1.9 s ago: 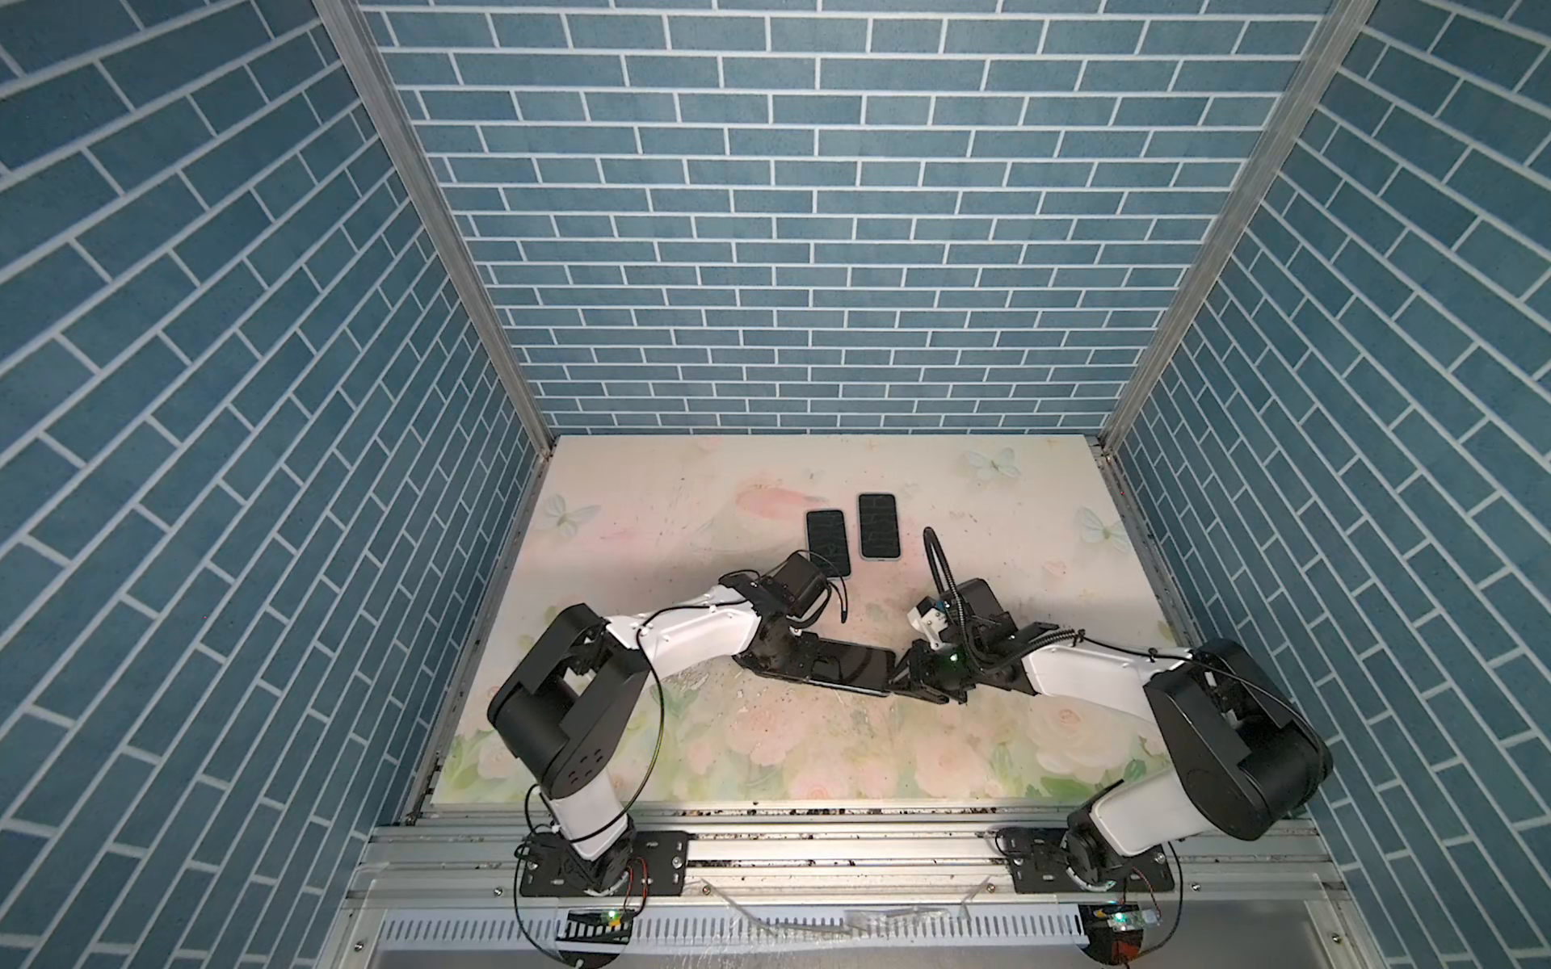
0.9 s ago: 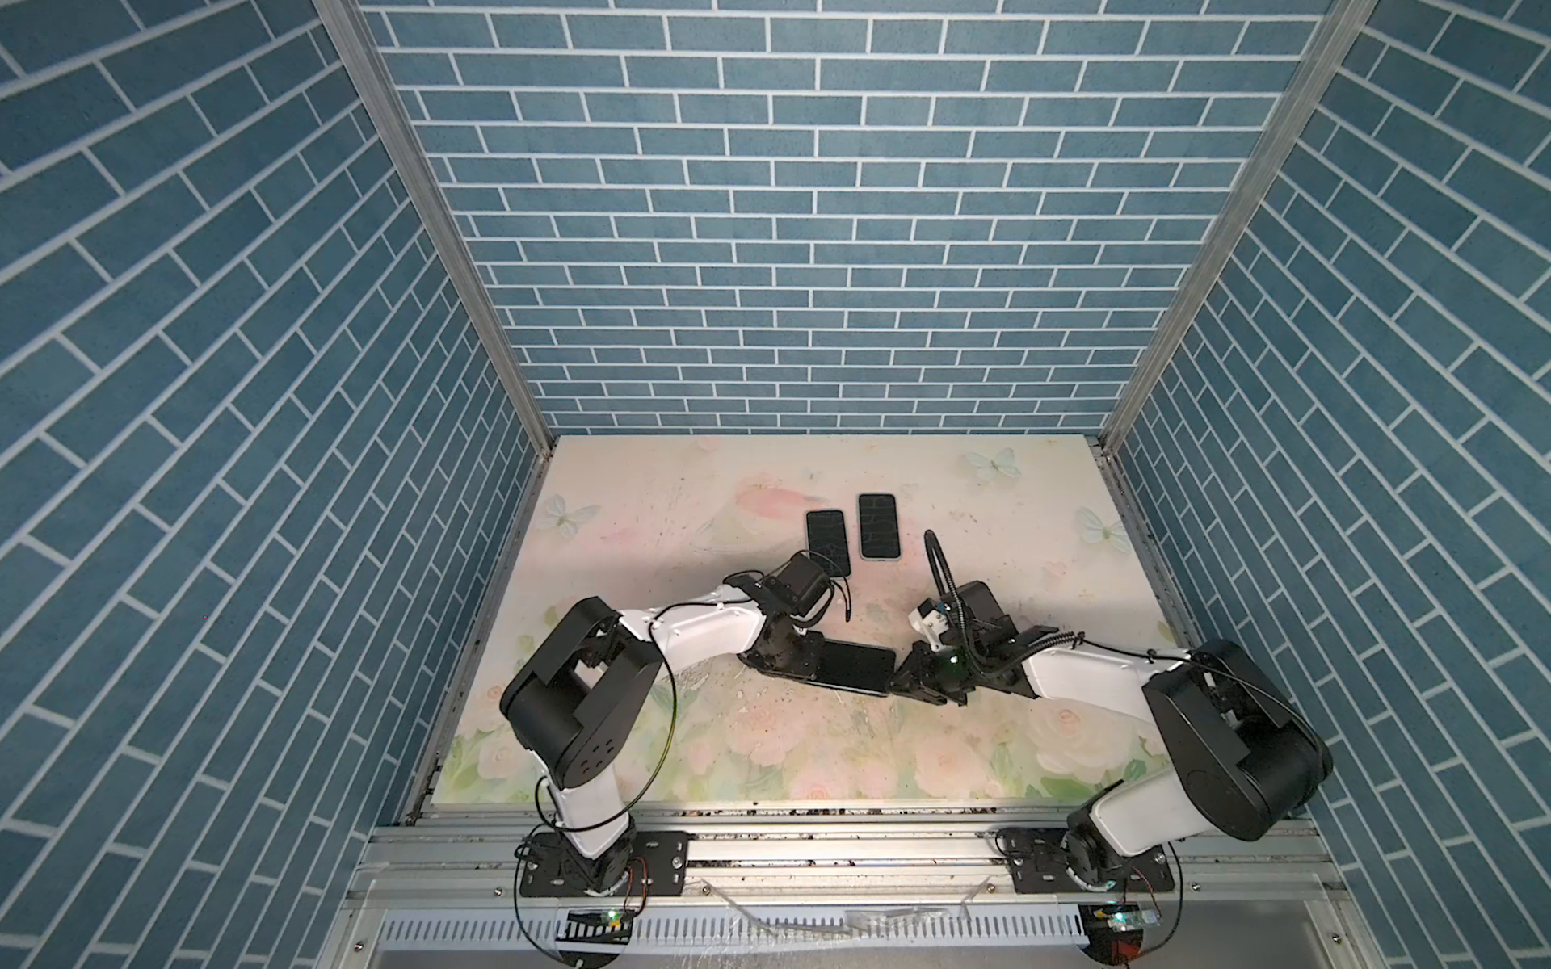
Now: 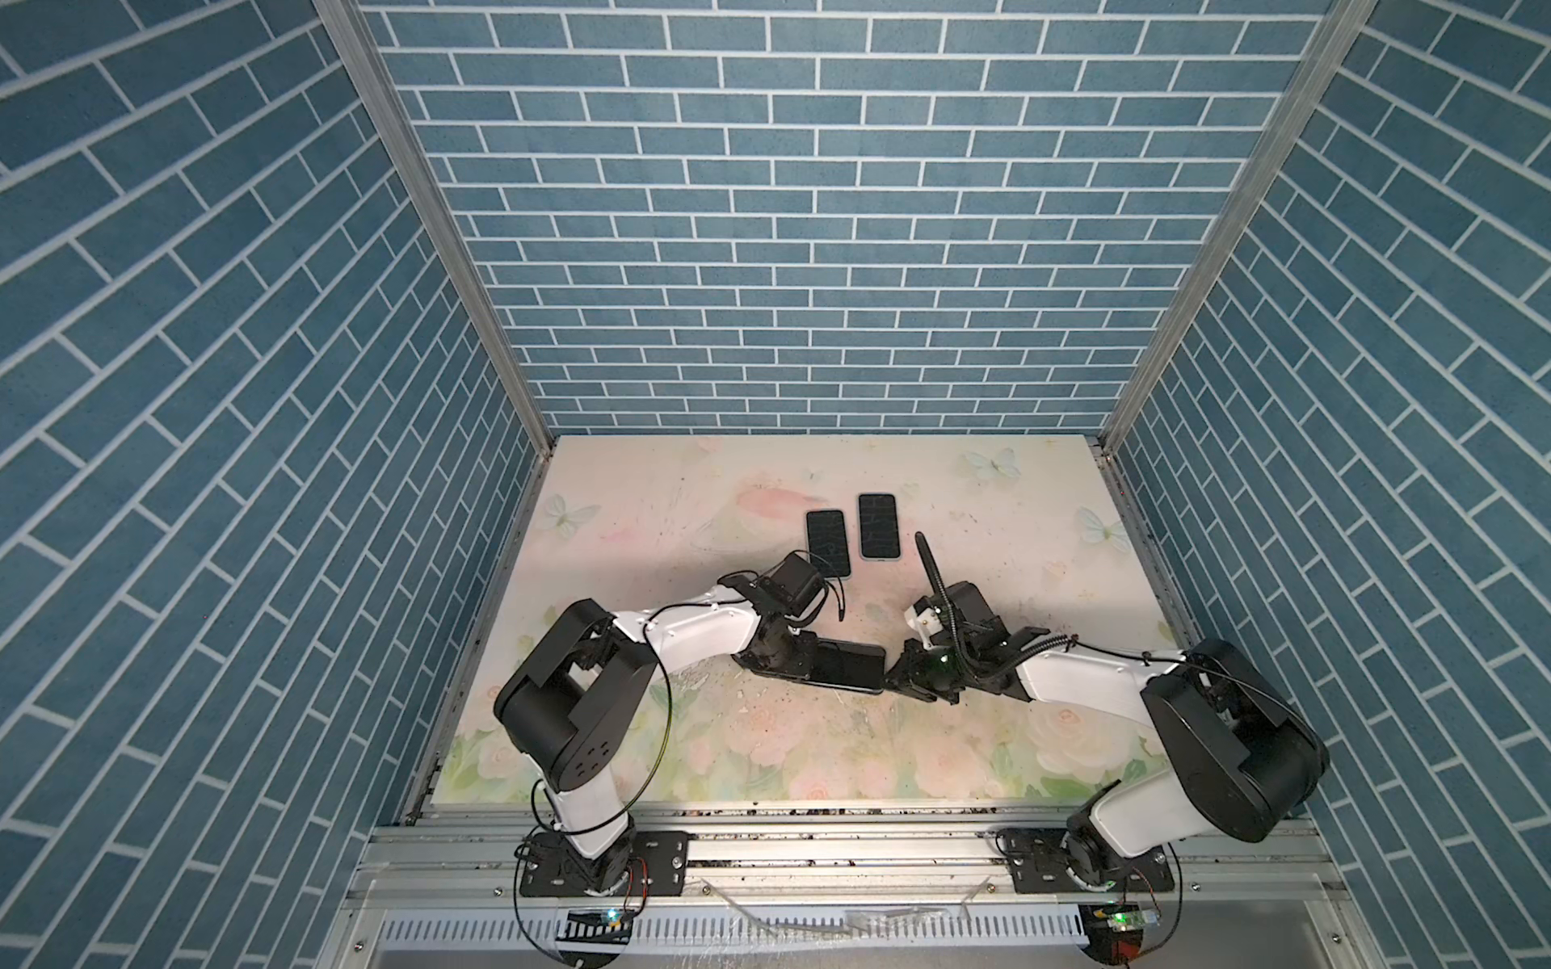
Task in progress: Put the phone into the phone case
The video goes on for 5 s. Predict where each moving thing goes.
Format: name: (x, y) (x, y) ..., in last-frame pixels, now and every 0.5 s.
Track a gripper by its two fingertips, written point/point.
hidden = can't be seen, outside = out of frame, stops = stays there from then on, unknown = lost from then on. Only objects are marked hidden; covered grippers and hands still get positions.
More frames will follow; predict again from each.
robot's left gripper: (789, 670)/(803, 672) (784, 670)/(797, 672) (780, 669)/(794, 671) (781, 669)/(794, 671) (802, 675)/(816, 677) (827, 665)/(841, 668) (805, 663)/(818, 666) stops
robot's right gripper: (881, 687)/(883, 688) (876, 684)/(877, 684) (872, 679)/(874, 679) (870, 666)/(873, 667) (872, 665)/(927, 663) (928, 658)/(983, 666) (915, 673)/(966, 675) (897, 679)/(917, 678) (895, 674)/(905, 674) (899, 687)/(905, 687) (897, 687)/(900, 688)

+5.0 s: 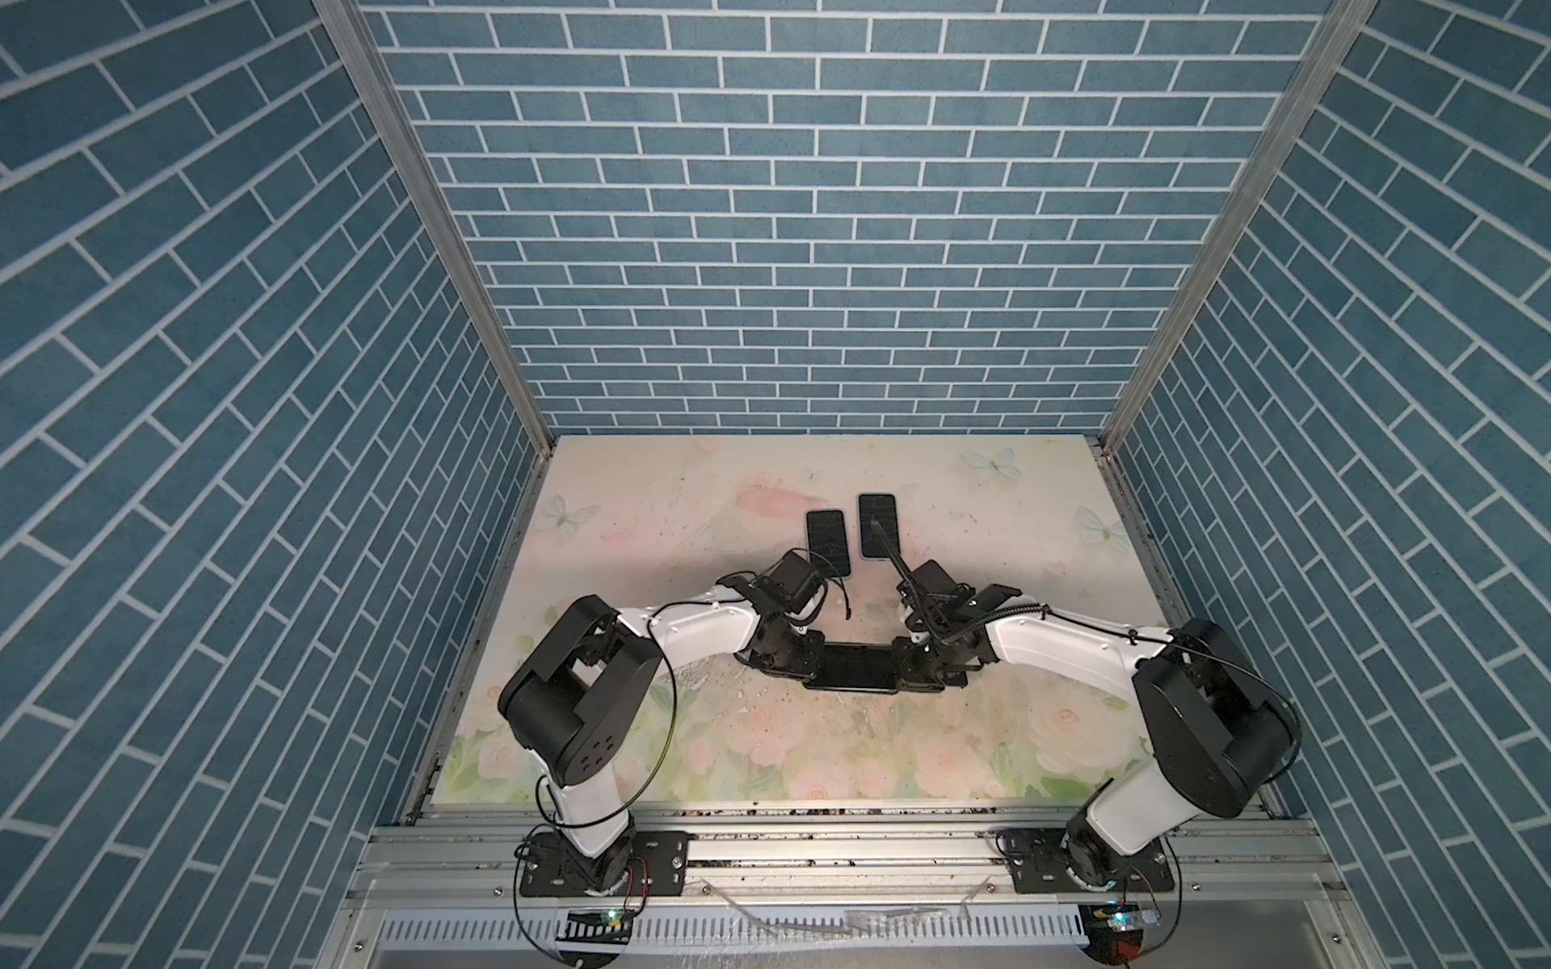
robot's left gripper: (802, 671)/(815, 673) (803, 671)/(817, 672) (807, 657)/(821, 660) (819, 709)/(832, 712) (833, 678)/(847, 679) (849, 716)/(864, 718) (851, 718)/(867, 719) (852, 718)/(867, 719) (848, 717)/(863, 718) (767, 646)/(790, 647) (629, 644)/(700, 652)
robot's right gripper: (897, 687)/(900, 688) (898, 690)/(900, 691) (903, 642)/(905, 642) (886, 640)/(888, 640) (901, 698)/(917, 698) (895, 709)/(905, 709) (898, 710)/(901, 710) (896, 714)/(902, 714) (901, 716)/(902, 716) (872, 703)/(918, 687) (853, 714)/(903, 697)

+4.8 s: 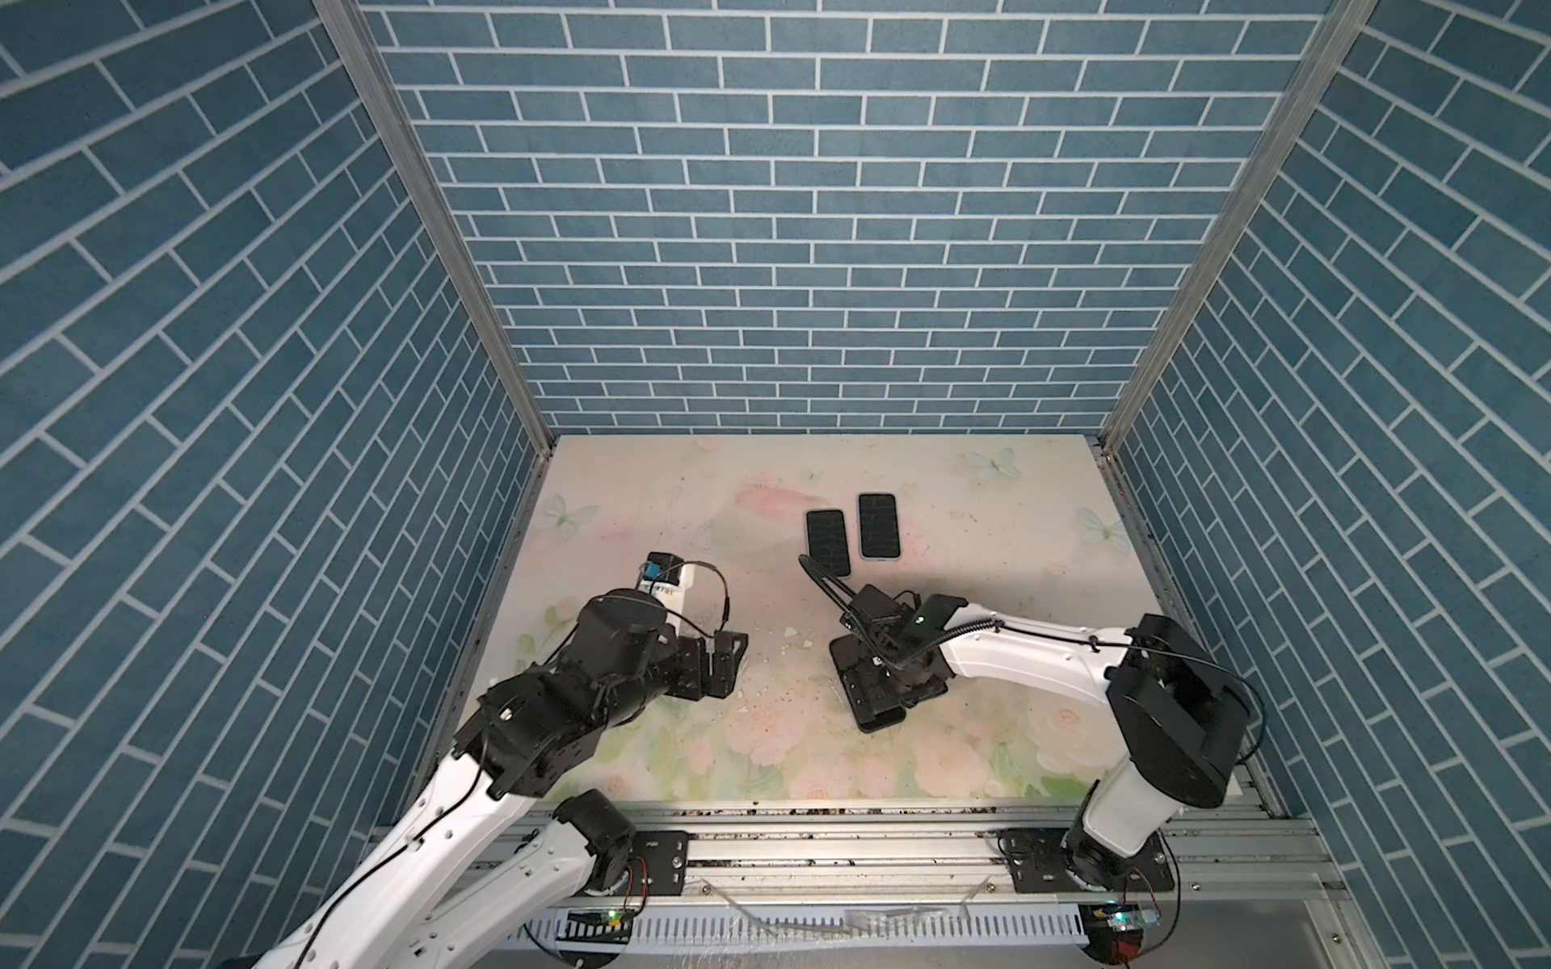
robot's left gripper: (679, 629)/(745, 640) (612, 659)/(683, 666) (600, 658)/(672, 656) (585, 659)/(658, 649) (574, 661)/(647, 648) (573, 662)/(647, 649) (603, 660)/(673, 656) (610, 659)/(679, 657) (602, 661)/(671, 656) stops
robot's right gripper: (857, 709)/(907, 692) (844, 711)/(895, 695) (844, 706)/(887, 691) (850, 691)/(877, 684) (839, 694)/(864, 688) (835, 645)/(858, 640) (824, 623)/(851, 618) (833, 639)/(861, 632) (848, 667)/(878, 656) (867, 729)/(900, 715) (836, 695)/(890, 671)

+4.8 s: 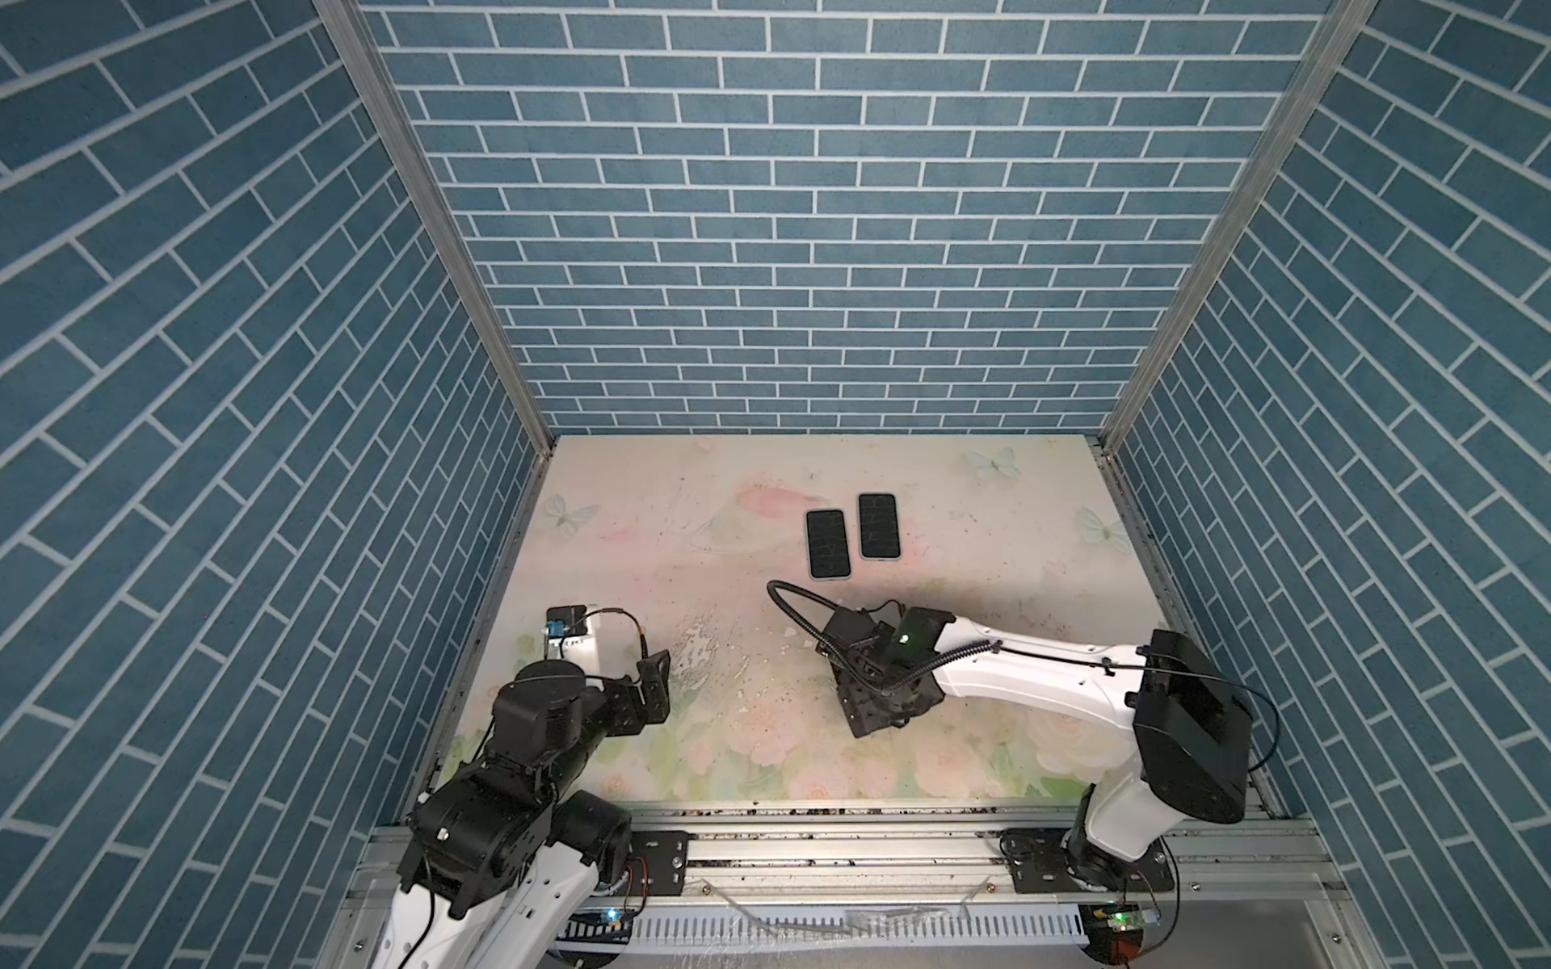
black smartphone: (863, 681) (863, 683) (864, 683) (864, 683) (867, 682) (901, 639) (952, 569) (940, 543) stops
black phone case: (863, 683) (863, 686) (864, 686) (864, 686) (867, 684) (901, 640) (952, 569) (940, 543) stops
robot's left gripper: (598, 662)/(667, 655) (598, 662)/(668, 656) (598, 662)/(668, 656) (599, 662)/(669, 656) (600, 662)/(670, 656) (601, 662)/(671, 656) (601, 662)/(671, 656) (601, 662)/(671, 656) (603, 662)/(673, 657) (633, 636)/(700, 638) (613, 613)/(680, 606)
robot's right gripper: (856, 717)/(906, 695) (834, 696)/(887, 671) (844, 703)/(897, 683) (839, 707)/(889, 690) (845, 702)/(887, 689) (883, 664)/(927, 656) (929, 581)/(972, 580) (921, 551)/(960, 550) (916, 556)/(967, 552) (1001, 533)/(1068, 536) (1000, 591)/(1061, 585)

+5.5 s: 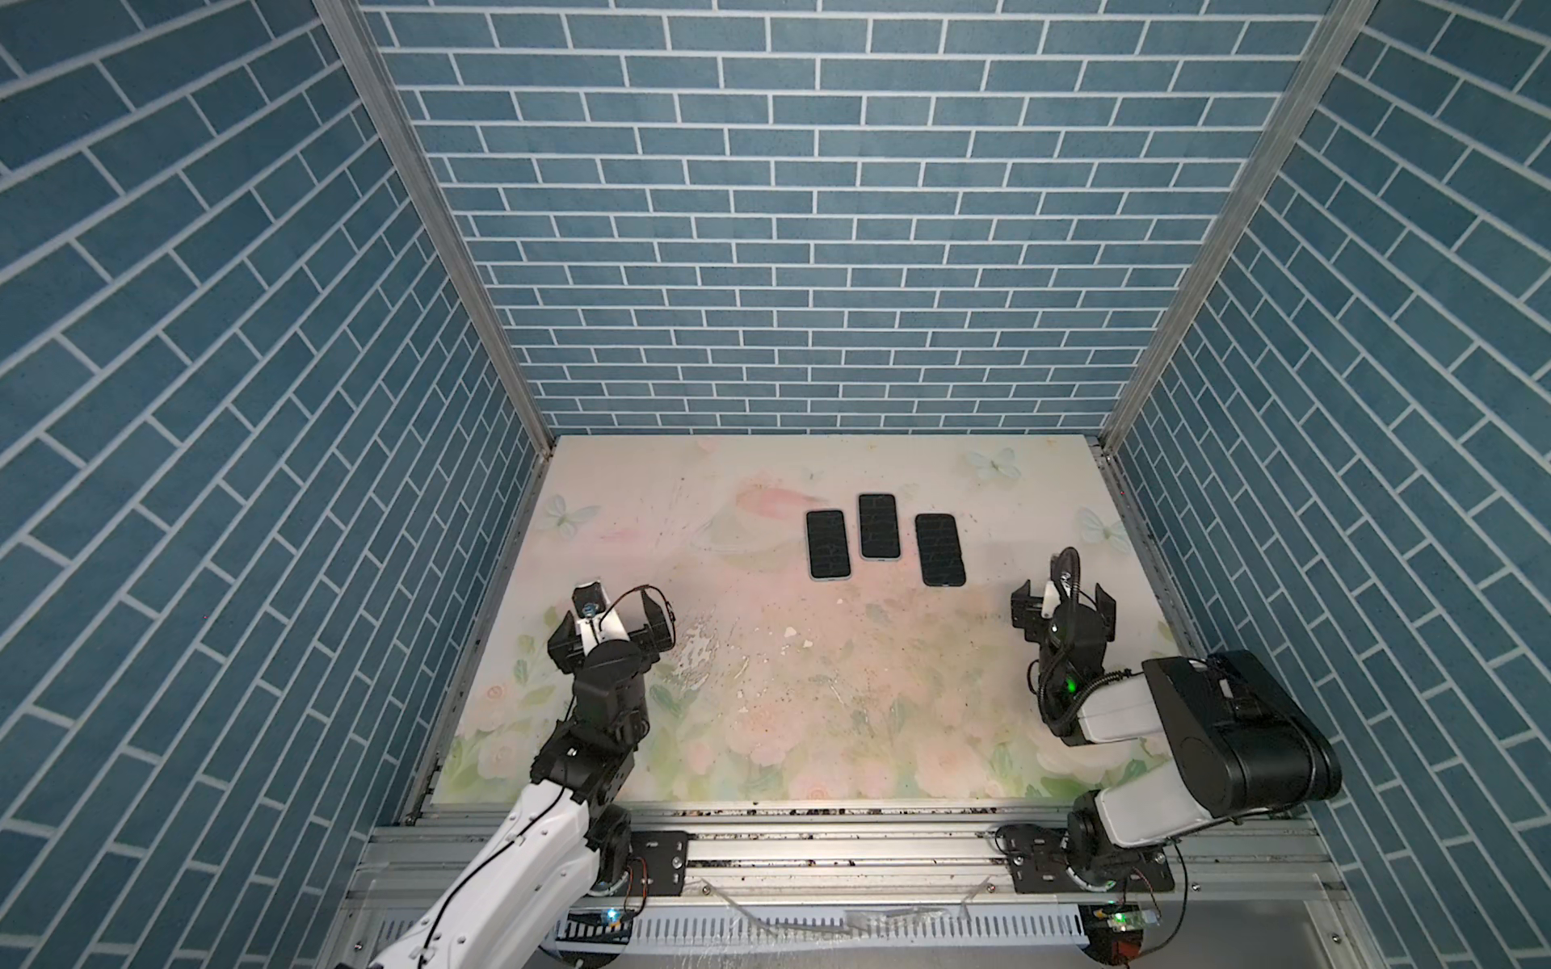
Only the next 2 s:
robot's left gripper: (572, 613)/(641, 592) (597, 609)/(661, 606) (588, 582)/(650, 576) (596, 567)/(656, 563) (607, 565)/(667, 567)

